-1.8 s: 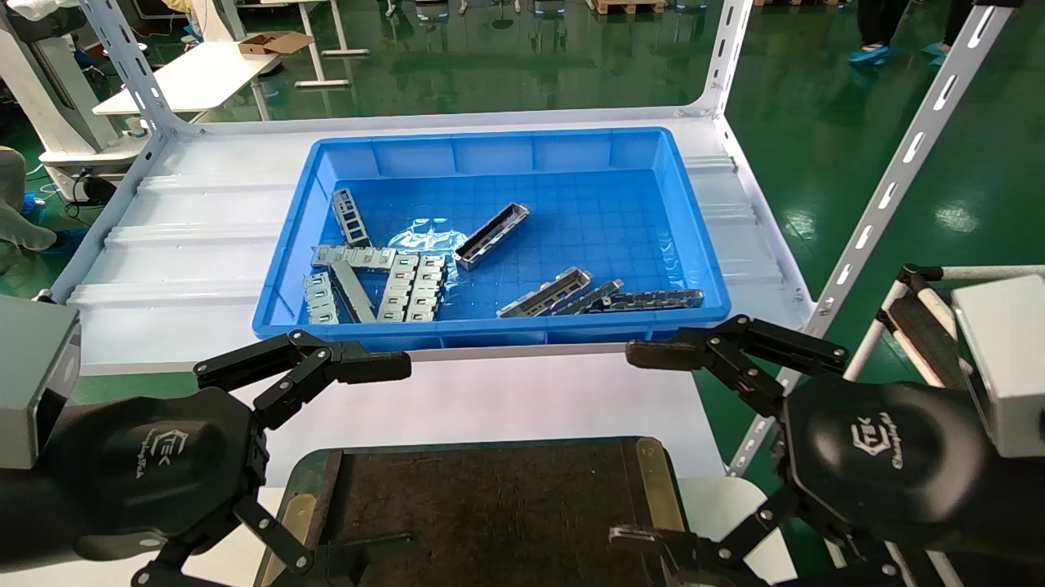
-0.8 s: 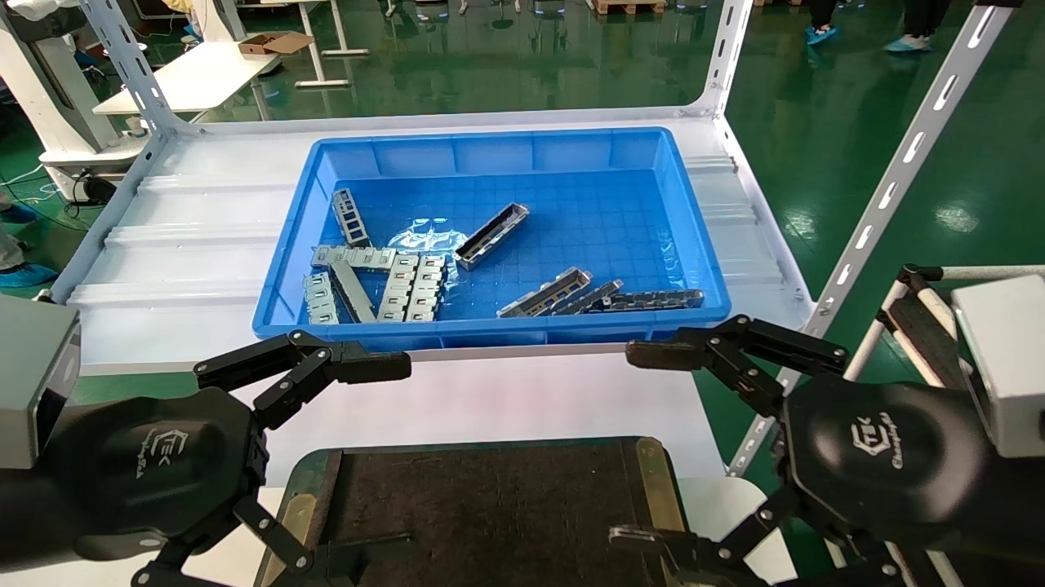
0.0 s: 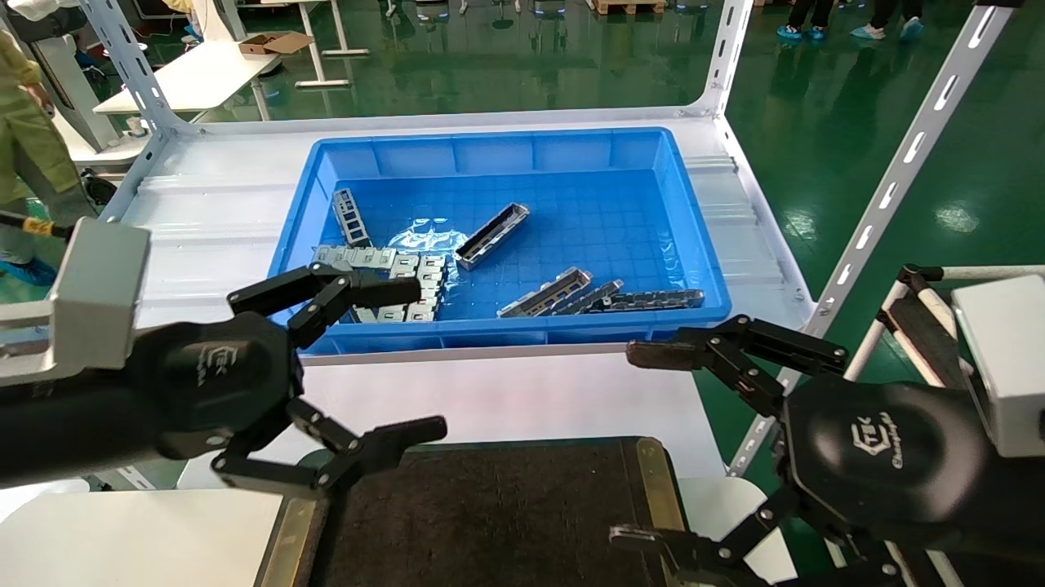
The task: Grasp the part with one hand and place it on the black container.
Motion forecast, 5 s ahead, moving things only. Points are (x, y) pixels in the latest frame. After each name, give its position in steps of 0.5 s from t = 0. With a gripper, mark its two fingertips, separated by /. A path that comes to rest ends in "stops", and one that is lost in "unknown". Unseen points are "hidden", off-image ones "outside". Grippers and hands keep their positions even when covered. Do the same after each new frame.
slotted metal bracket: (491, 235) (491, 235) (491, 235) (491, 235) (491, 235) (491, 235) (491, 235) (491, 204) (491, 174) (527, 174) (562, 230)
robot's left gripper: (426, 417)/(408, 304) (472, 321)/(440, 234) (486, 242)/(446, 183) (493, 222)/(450, 176) (494, 241)/(452, 202) (488, 259)/(446, 222) (485, 263)/(449, 234) (480, 254)/(461, 239) (480, 209)/(468, 200) (501, 187)/(490, 176) (532, 252)/(523, 236)
robot's right gripper: (627, 538)/(626, 352) (627, 538)/(626, 352) (627, 538)/(626, 352) (627, 538)/(626, 352) (626, 538)/(626, 352) (625, 537)/(625, 353) (613, 517)/(615, 365) (595, 474)/(598, 395) (590, 443)/(591, 421) stops

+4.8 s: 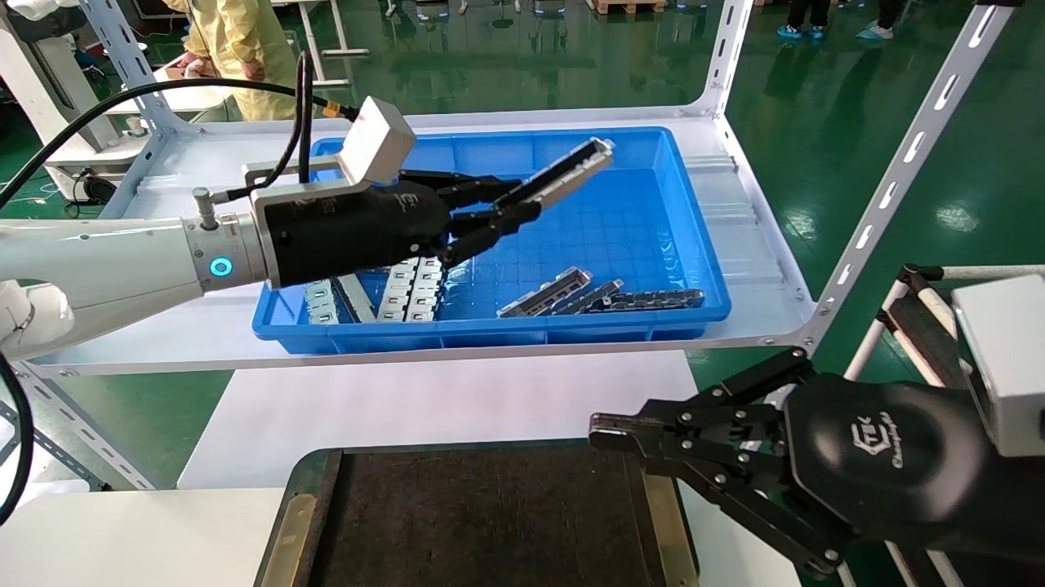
slotted metal bracket: (554, 178) (575, 310) (577, 445) (569, 498) (548, 476) (529, 466) (532, 480) (532, 487) stops
robot's left gripper: (523, 216)/(513, 202) (534, 334)/(527, 316) (542, 488)/(533, 468) (548, 532)/(536, 517) (549, 496)/(535, 490) (533, 486)/(520, 485) (535, 500)/(521, 500) (534, 514)/(521, 516) (533, 521)/(517, 524) (545, 510)/(515, 513) (552, 493)/(505, 491)
robot's right gripper: (590, 436)/(590, 427) (590, 436)/(590, 427) (590, 436)/(590, 427) (590, 436)/(590, 427) (590, 436)/(590, 427) (590, 436)/(590, 427) (590, 436)/(590, 427) (590, 436)/(590, 427) (590, 440)/(591, 424) (593, 466)/(596, 401) (609, 510)/(611, 369)

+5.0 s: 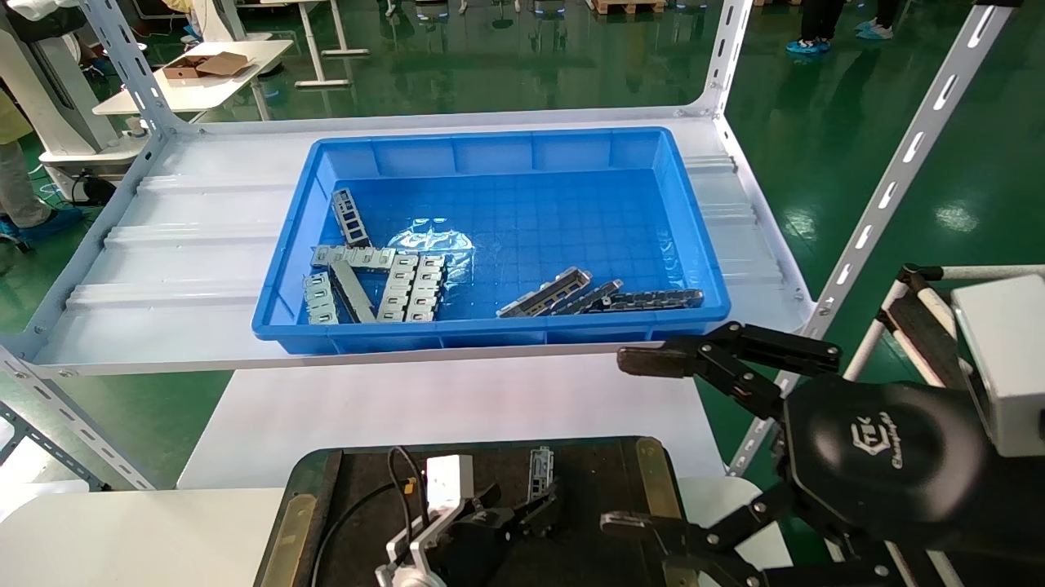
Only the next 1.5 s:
robot's left gripper: (552, 493)/(505, 491) (564, 514)/(512, 497) (548, 549)/(498, 510) outside/(478, 534)
robot's right gripper: (609, 510)/(611, 369) (624, 535)/(624, 354) stops

